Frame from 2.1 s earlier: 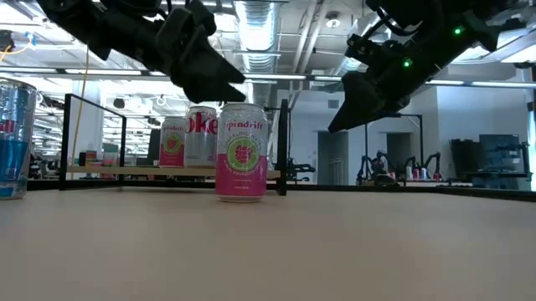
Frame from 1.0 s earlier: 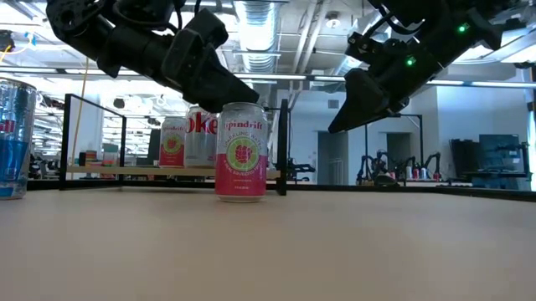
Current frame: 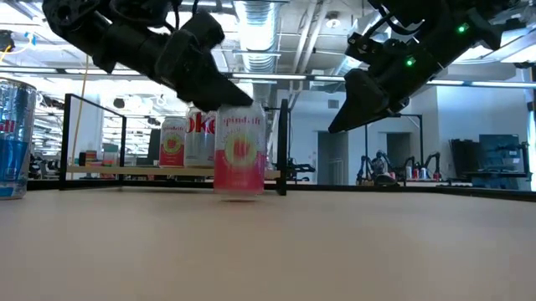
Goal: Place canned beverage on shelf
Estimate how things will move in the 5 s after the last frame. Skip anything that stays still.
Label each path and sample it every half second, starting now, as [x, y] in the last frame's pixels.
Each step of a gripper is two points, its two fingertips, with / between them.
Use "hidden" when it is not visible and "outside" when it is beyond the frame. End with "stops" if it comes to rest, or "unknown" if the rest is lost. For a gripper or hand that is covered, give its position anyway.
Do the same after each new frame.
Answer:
pink and white Spindrift can: [240, 147] [183, 118] [151, 115] [154, 129] [159, 135] [161, 136] stops
robot's left gripper: [254, 103]/[252, 97] [195, 59]/[191, 50] [163, 85]/[166, 84] [165, 102]/[169, 98] [169, 112]/[173, 106] [168, 110]/[173, 102] [157, 87]/[161, 78] [157, 81]/[155, 72] [155, 99]/[155, 99] [157, 124]/[157, 124] [156, 128]/[156, 128]
robot's right gripper: [330, 131]/[343, 129] [330, 132]/[343, 130] [325, 132]/[340, 131] [325, 133]/[339, 132] [325, 133]/[339, 132] [325, 133]/[339, 132] [325, 133]/[339, 132] [325, 133]/[339, 132] [319, 126]/[334, 128] stops

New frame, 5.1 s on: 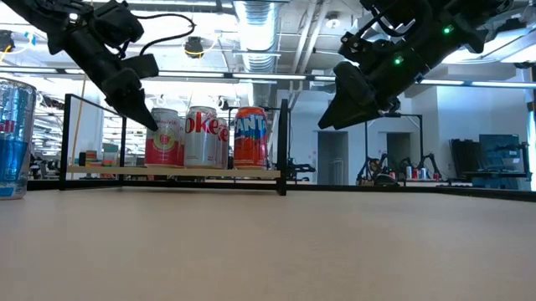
blue Red Bull can: [13, 139] [13, 139] [13, 139] [13, 139] [13, 139] [13, 139] [13, 139] [12, 138] [38, 119] [88, 99] [106, 119]
robot's left gripper: [157, 126]/[157, 126] [157, 64]/[157, 64] outside [40, 41]/[29, 36] [67, 48]/[27, 30] [51, 73]/[2, 55] [33, 97]/outside [34, 97]/outside [53, 70]/[18, 59] [102, 66]/[85, 64] [123, 92]/[114, 92]

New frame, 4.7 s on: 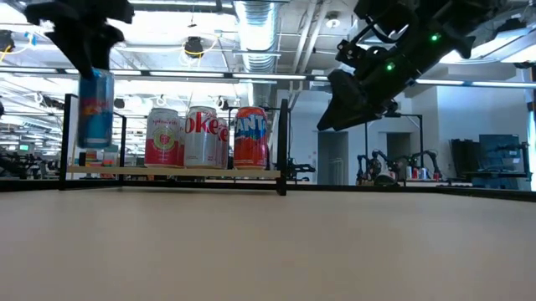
blue Red Bull can: [95, 109] [113, 126] [113, 131] [113, 131] [113, 131] [113, 131] [114, 132] [115, 133] [116, 134] [118, 135] [124, 136]
robot's left gripper: [107, 78]/[94, 78] [122, 99]/[115, 98] [121, 108]/[117, 107] [129, 91]/[126, 90] [112, 74]/[105, 63] [108, 99]/[108, 99] [115, 103]/[115, 103] [115, 115]/[115, 115] stops

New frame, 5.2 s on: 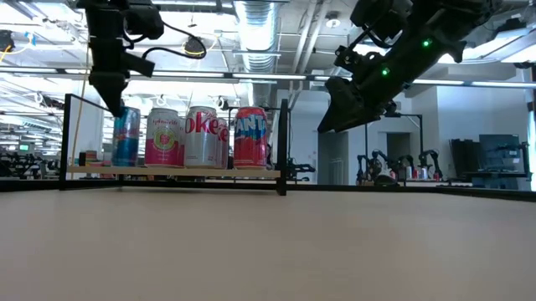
robot's left gripper: [117, 114]/[117, 114] [124, 112]/[124, 112] [120, 117]/[120, 117] [123, 123]/[123, 123] [125, 122]/[125, 122] [113, 110]/[113, 110] [133, 49]/[133, 49] [128, 46]/[128, 46] [133, 43]/[133, 43] stops
robot's right gripper: [319, 131]/[335, 130] [319, 131]/[335, 130] [319, 131]/[335, 130] [319, 131]/[335, 130] [319, 131]/[335, 130] [319, 132]/[335, 131] outside/[283, 16] outside outside stops

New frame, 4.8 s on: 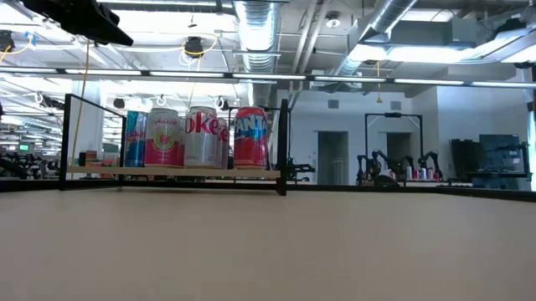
blue Red Bull can: hidden hidden hidden [447, 84] [196, 120] [192, 143] [250, 135] [252, 136] [241, 140] [230, 145] [230, 145]
robot's left gripper: [133, 43]/[133, 43] [133, 43]/[133, 43] [133, 43]/[133, 43] [135, 46]/[135, 46] [136, 48]/[136, 48] [133, 54]/[133, 54] [133, 59]/[133, 59] [133, 59]/[133, 59] [133, 59]/[133, 59] [144, 46]/[142, 44] [204, 45]/[186, 33]
robot's right gripper: outside outside outside [408, 56]/[423, 75] [197, 78]/[211, 95] [200, 120]/[213, 131] [276, 101]/[282, 114] [262, 96]/[275, 116] [294, 104]/[299, 116] [355, 101]/[349, 100] [404, 112]/[412, 117]

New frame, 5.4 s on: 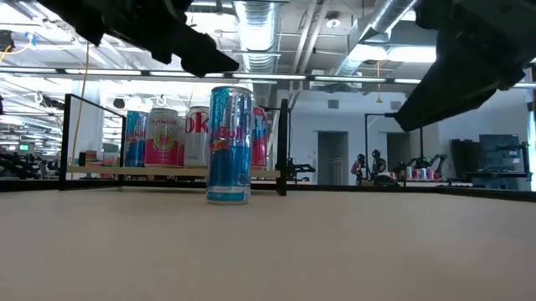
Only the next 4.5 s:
blue Red Bull can: [230, 145] [230, 145] [230, 145] [230, 145] [230, 145] [230, 145] [228, 144] [200, 95] [144, 92] [121, 102]
robot's left gripper: [237, 64]/[217, 47] [260, 73]/[245, 57] [266, 74]/[254, 56] [264, 82]/[253, 64] [258, 97]/[247, 83] [253, 106]/[242, 94] [251, 104]/[245, 98] [216, 56]/[211, 46] [160, 62]/[156, 55] [130, 72]/[133, 72]
robot's right gripper: [396, 122]/[402, 129] [391, 122]/[400, 133] [394, 117]/[403, 131] [394, 117]/[403, 131] [394, 117]/[403, 131] [394, 117]/[403, 131] [394, 117]/[403, 131] [392, 121]/[400, 131] [365, 132]/[376, 135] [353, 136]/[364, 138]

